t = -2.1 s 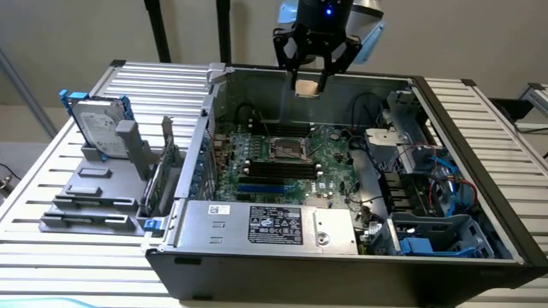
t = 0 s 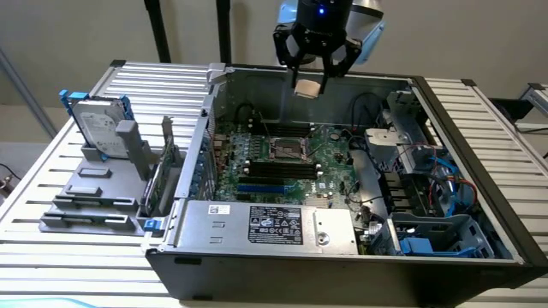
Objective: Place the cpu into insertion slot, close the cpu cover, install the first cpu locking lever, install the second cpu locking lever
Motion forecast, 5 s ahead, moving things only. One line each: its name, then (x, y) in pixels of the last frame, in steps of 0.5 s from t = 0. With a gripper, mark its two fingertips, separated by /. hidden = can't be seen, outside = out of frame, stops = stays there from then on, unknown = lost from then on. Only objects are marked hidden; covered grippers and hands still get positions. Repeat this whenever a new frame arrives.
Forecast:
gripper: (320, 91)/(296, 86) (320, 92)/(297, 86) (321, 93)/(298, 85) (321, 93)/(299, 85) (321, 94)/(300, 85) (322, 95)/(301, 85) (322, 95)/(303, 85) (322, 96)/(304, 85) stops

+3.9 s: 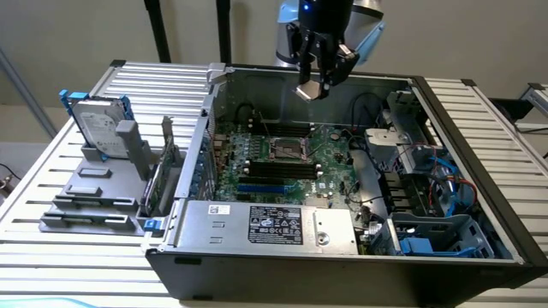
square silver CPU: (310, 90) (310, 90) (310, 91) (310, 92) (310, 92) (311, 93) (311, 94) (310, 95) (307, 97) (305, 98) (302, 101)
gripper: (322, 97)/(305, 85) (321, 98)/(306, 85) (321, 98)/(307, 85) (320, 99)/(308, 86) (320, 100)/(309, 87) (319, 101)/(310, 87) (317, 103)/(311, 89) (315, 105)/(310, 90) (312, 106)/(309, 92) (308, 107)/(306, 93) (303, 109)/(301, 95)

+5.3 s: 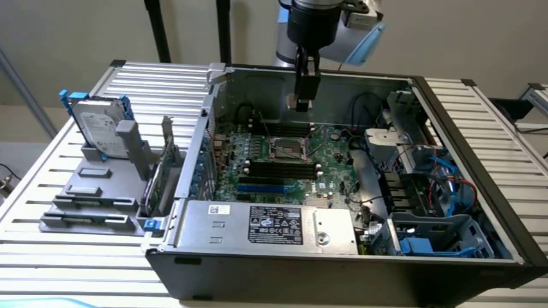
square silver CPU: (300, 102) (298, 105) (297, 109) (295, 113) (295, 116) (293, 119) (293, 123) (292, 126) (292, 129) (291, 131) (291, 134)
gripper: (301, 111)/(299, 97) (299, 115)/(297, 100) (298, 118)/(296, 104) (297, 122)/(296, 108) (297, 126)/(295, 112) (296, 130)/(295, 115) (296, 133)/(294, 119) (295, 136)/(293, 121) (294, 138)/(292, 124) (294, 141)/(292, 126) (293, 144)/(291, 130)

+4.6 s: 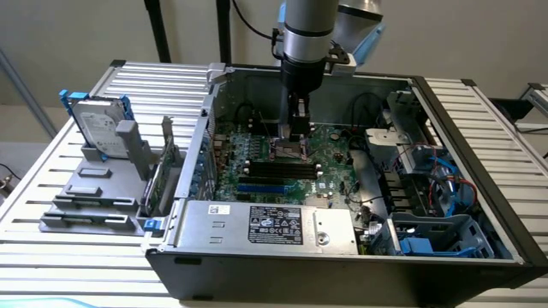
square silver CPU: (291, 132) (291, 135) (290, 138) (290, 141) (289, 144) stops
gripper: (294, 141)/(292, 127) (293, 145)/(291, 130) (292, 148)/(291, 133) (292, 151)/(290, 136) (291, 154)/(290, 139) (290, 155)/(288, 141) stops

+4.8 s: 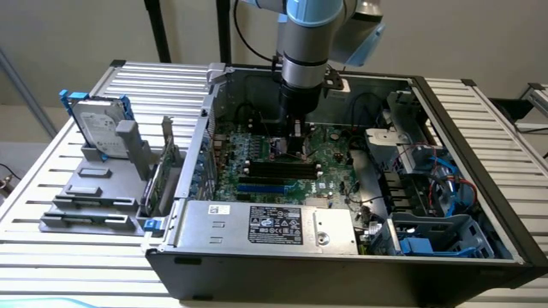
gripper: (290, 158)/(289, 144) (290, 159)/(289, 144) (290, 159)/(289, 145) (290, 159)/(289, 145) (290, 158)/(289, 144) (290, 158)/(289, 144) (290, 159)/(289, 144) (291, 156)/(290, 140) (289, 151)/(288, 136) (280, 146)/(280, 138) (271, 142)/(271, 140)

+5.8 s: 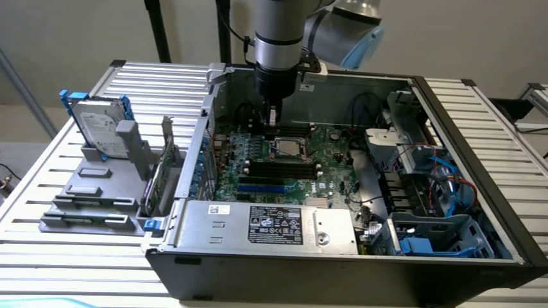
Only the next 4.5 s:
gripper: (269, 140)/(269, 140) (269, 140)/(269, 140) (269, 140)/(269, 140) (271, 140)/(271, 140) (282, 138)/(282, 138) (293, 135)/(293, 135) (304, 131)/(304, 131) (315, 130)/(315, 130) (326, 129)/(326, 129) (336, 131)/(336, 131)

